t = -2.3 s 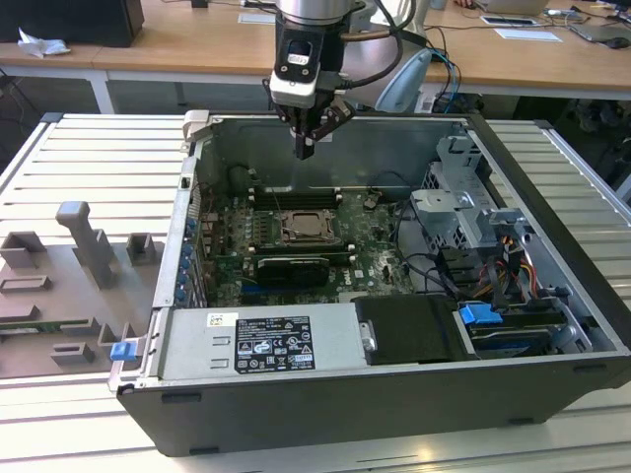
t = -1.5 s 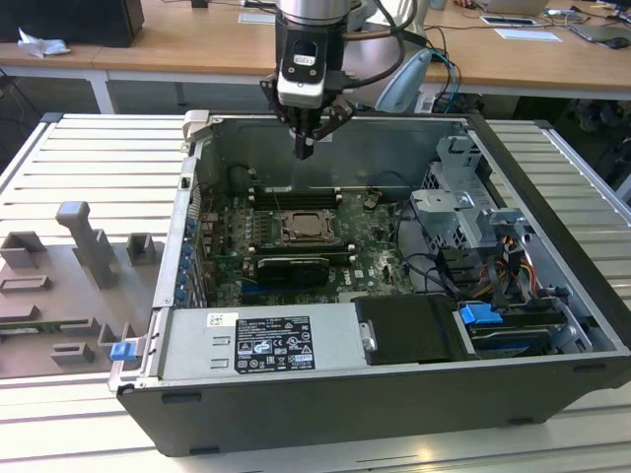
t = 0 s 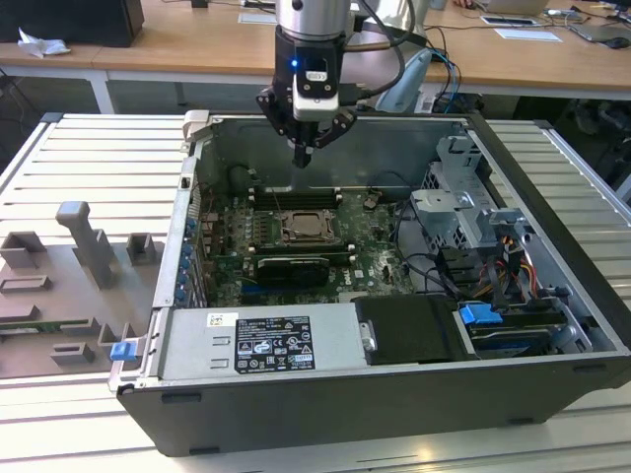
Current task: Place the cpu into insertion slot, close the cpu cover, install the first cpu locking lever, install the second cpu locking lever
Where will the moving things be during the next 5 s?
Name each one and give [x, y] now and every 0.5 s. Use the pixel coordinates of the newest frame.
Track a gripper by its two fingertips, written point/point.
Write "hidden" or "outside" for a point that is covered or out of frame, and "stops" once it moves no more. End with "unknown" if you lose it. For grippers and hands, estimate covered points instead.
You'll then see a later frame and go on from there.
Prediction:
gripper: [302, 167]/[302, 167] [302, 169]/[302, 169] [302, 170]/[301, 170] [302, 171]/[301, 170] [301, 171]/[300, 171] [300, 171]/[300, 171] [300, 172]/[299, 172] [299, 172]/[298, 172] [296, 173]/[295, 173] [294, 178]/[294, 178] [293, 178]/[292, 178]

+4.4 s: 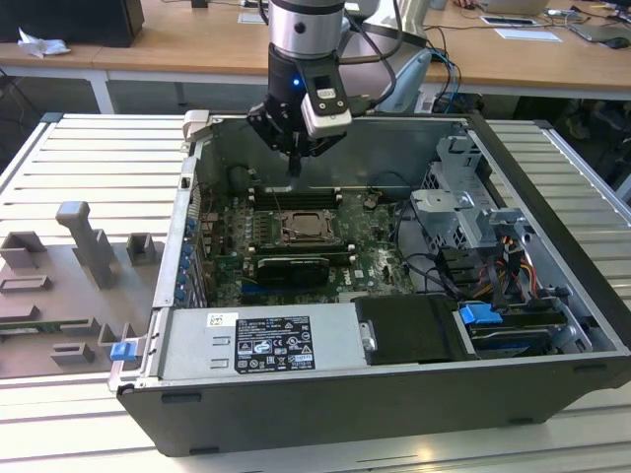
gripper: [295, 177]/[294, 177] [293, 178]/[293, 178] [293, 179]/[292, 178] [292, 181]/[292, 181] [292, 183]/[291, 183] [292, 184]/[291, 184] [291, 187]/[291, 187] [290, 189]/[290, 189] [289, 189]/[289, 189] stops

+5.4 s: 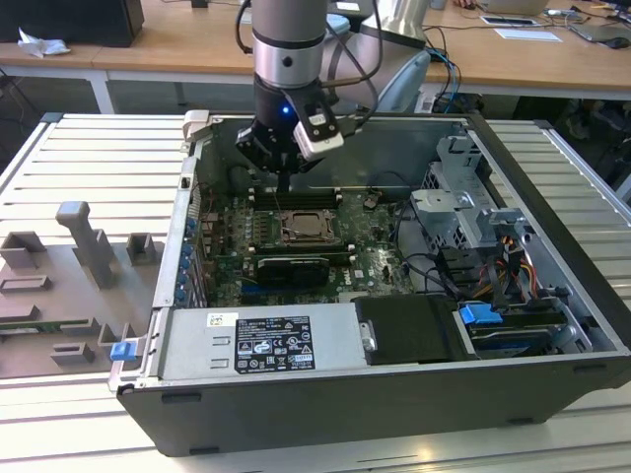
metal cpu locking lever: [276, 200] [276, 200] [276, 200] [276, 200] [276, 200] [276, 200] [276, 200] [279, 200] [287, 201] [295, 202] [301, 203]
gripper: [284, 193]/[283, 193] [280, 194]/[280, 194] [278, 194]/[278, 194] [274, 196]/[274, 196] [268, 195]/[267, 195] [263, 194]/[263, 194] [262, 191]/[261, 191] [267, 190]/[267, 190] [281, 191]/[281, 191] [297, 193]/[297, 193] [303, 193]/[303, 193]

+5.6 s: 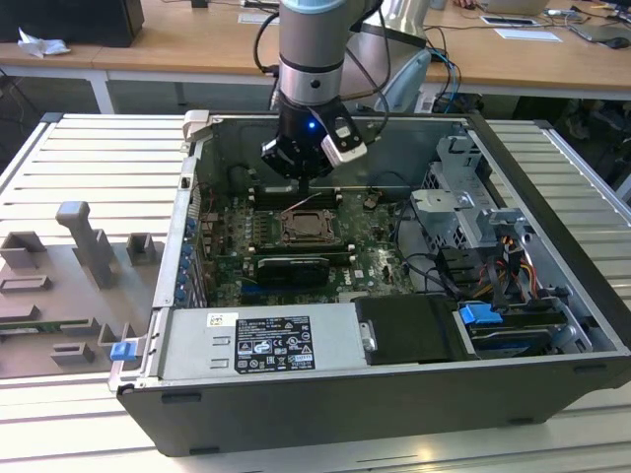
gripper: [303, 195]/[302, 195] [304, 196]/[303, 196] [306, 196]/[306, 196] [309, 197]/[309, 197] [310, 197]/[310, 197] [312, 199]/[311, 199] [313, 202]/[313, 202] [315, 204]/[315, 204] stops

